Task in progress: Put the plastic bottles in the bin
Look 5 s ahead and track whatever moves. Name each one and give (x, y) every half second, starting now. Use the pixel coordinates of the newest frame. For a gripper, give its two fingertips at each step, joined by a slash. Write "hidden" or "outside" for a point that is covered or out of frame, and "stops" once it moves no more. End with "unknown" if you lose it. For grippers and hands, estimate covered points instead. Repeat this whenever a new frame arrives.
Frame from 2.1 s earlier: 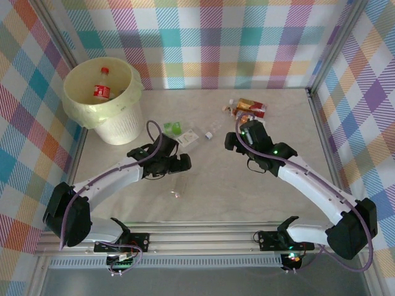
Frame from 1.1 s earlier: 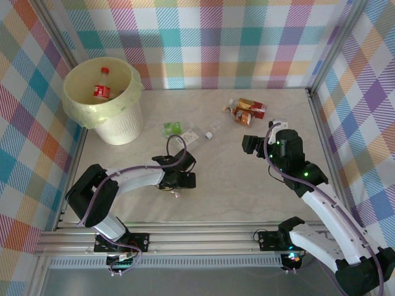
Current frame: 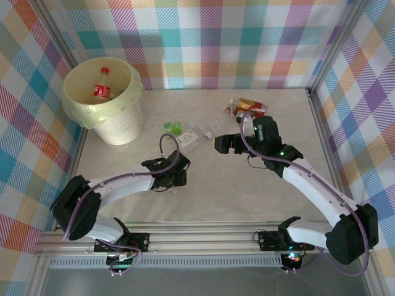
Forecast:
clear bottle with teal label: (177, 176) hidden (123, 88) hidden hidden hidden hidden (120, 90) stops
robot's left gripper: (169, 178)/(181, 178) (154, 156)/(166, 154) (124, 97)/(136, 91) (101, 71)/(113, 64) (103, 78)/(111, 69) (106, 75)/(118, 60) (103, 72)/(118, 55) (121, 94)/(135, 80) (151, 126)/(164, 117) (147, 134)/(161, 124) (147, 136)/(162, 125)
robot's right gripper: (215, 141)/(232, 138) (210, 134)/(227, 131) (212, 127)/(230, 126) (219, 128)/(237, 126) (216, 133)/(233, 131) (212, 134)/(229, 133) (217, 129)/(236, 130) (239, 120)/(260, 125) (249, 110)/(269, 108) (249, 105)/(267, 99) (244, 109)/(258, 102)

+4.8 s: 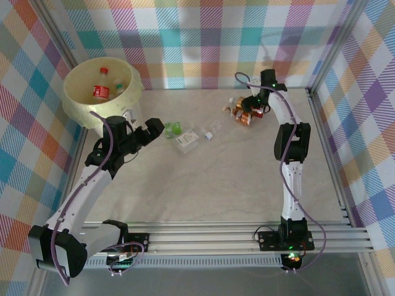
amber bottle with red and gold label: (248, 107) (248, 106) (248, 107) (258, 101) (233, 116) (208, 119) (196, 121) (192, 122) (190, 123) (181, 122) (168, 120)
small brown coffee bottle: (239, 115) (234, 118) stops
robot's left gripper: (148, 136)/(162, 125) (148, 137)/(162, 126) (147, 137)/(162, 126) (157, 136)/(171, 127) (174, 137)/(188, 129) (186, 125)/(197, 118) (192, 123)/(203, 116) (196, 122)/(203, 118) (191, 123)/(199, 118) (182, 122)/(192, 118) (165, 118)/(178, 115)
robot's right gripper: (246, 107)/(261, 100) (245, 115)/(258, 108) (249, 119)/(260, 116) (252, 116)/(265, 116) (227, 130)/(237, 132) (203, 137)/(211, 136) (195, 138)/(200, 136) (195, 140)/(201, 138) (198, 144)/(209, 138) (209, 138)/(225, 129) (231, 125)/(254, 122)

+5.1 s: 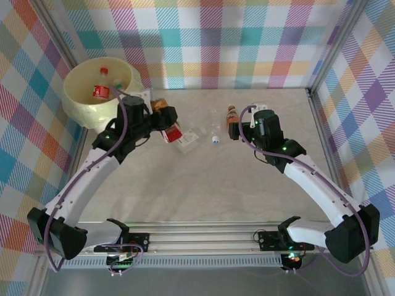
amber bottle with red and gold label: (165, 119) (131, 99) (97, 78) (77, 71) (88, 83) (98, 93) stops
robot's left gripper: (159, 113)/(173, 111) (111, 77)/(130, 75) (73, 55)/(93, 51) (59, 68)/(74, 61) (68, 75)/(87, 66) (75, 76)/(96, 64) (86, 65)/(103, 52) (123, 74)/(138, 67) (133, 108)/(149, 102) (130, 124)/(146, 117) (130, 126)/(146, 119)
robot's right gripper: (234, 124)/(257, 122) (237, 123)/(261, 123) (238, 124)/(261, 124) (240, 124)/(264, 125) (241, 126)/(265, 127) (241, 126)/(265, 127) (241, 126)/(264, 128) (240, 129)/(261, 133) (236, 119)/(255, 120) (229, 122)/(244, 125) (225, 125)/(238, 127)

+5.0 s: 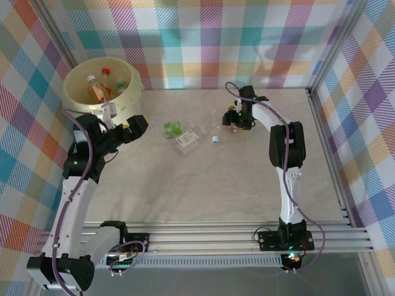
small brown coffee bottle: (232, 120) (233, 120) (236, 121) (238, 122) (224, 120) (210, 122) (202, 124) (202, 123) (194, 124) (172, 122) (135, 116)
robot's left gripper: (130, 126)/(146, 119) (131, 128)/(147, 120) (131, 128)/(147, 120) (146, 127)/(160, 120) (171, 129)/(184, 121) (191, 123)/(204, 115) (206, 123)/(215, 118) (207, 122)/(214, 118) (197, 118)/(205, 115) (169, 115)/(178, 111) (129, 110)/(142, 107)
robot's right gripper: (225, 125)/(238, 127) (227, 126)/(236, 128) (229, 128)/(238, 130) (233, 132)/(243, 134) (215, 136)/(224, 136) (204, 142)/(211, 140) (200, 140)/(206, 138) (200, 140)/(206, 136) (206, 139)/(220, 132) (218, 131)/(237, 127) (223, 127)/(245, 125)

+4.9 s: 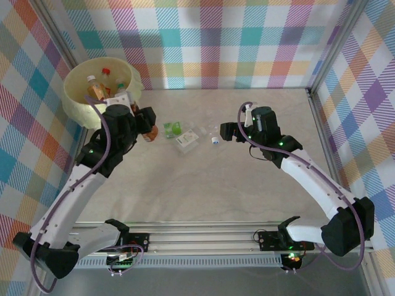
amber bottle with red and gold label: (98, 92) hidden (98, 92) (102, 92) (109, 91) (110, 91) hidden (110, 91) stops
small brown coffee bottle: (142, 120) (107, 102) (90, 86) (84, 85) (86, 92) stops
robot's left gripper: (137, 113)/(149, 110) (93, 91)/(108, 87) (71, 69)/(85, 65) (64, 74)/(82, 71) (61, 71)/(87, 64) (98, 77)/(121, 68) (151, 114)/(171, 109) (167, 135)/(183, 127) (177, 139)/(193, 133) (183, 150)/(202, 149) (184, 151)/(203, 153)
robot's right gripper: (223, 127)/(245, 125) (224, 125)/(245, 123) (223, 127)/(244, 125) (225, 128)/(247, 128) (227, 129)/(248, 130) (230, 127)/(251, 130) (230, 127)/(251, 131) (229, 128)/(250, 132) (226, 131)/(246, 134) (223, 133)/(242, 136) (222, 134)/(242, 136)

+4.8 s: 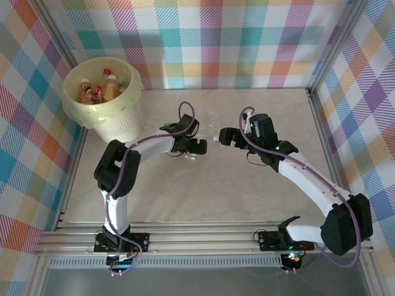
square clear bottle with white label: (194, 143) (194, 143) (184, 126) (166, 100) (149, 73) (109, 64) (93, 73) (87, 82) (87, 85) stops
robot's left gripper: (182, 148)/(202, 149) (183, 151)/(202, 154) (183, 145)/(200, 148) (174, 130)/(193, 132) (138, 91)/(161, 90) (97, 83)/(120, 80) (84, 87)/(103, 81) (75, 80)/(97, 72) (93, 77)/(111, 66) (152, 93)/(174, 95) (174, 115)/(192, 125)
robot's right gripper: (222, 134)/(242, 136) (222, 134)/(242, 136) (218, 134)/(237, 135) (211, 133)/(227, 133) (209, 132)/(225, 131) (209, 132)/(226, 132) (211, 133)/(227, 133) (213, 132)/(230, 131) (213, 131)/(231, 132) (217, 131)/(236, 133) (218, 131)/(237, 134)

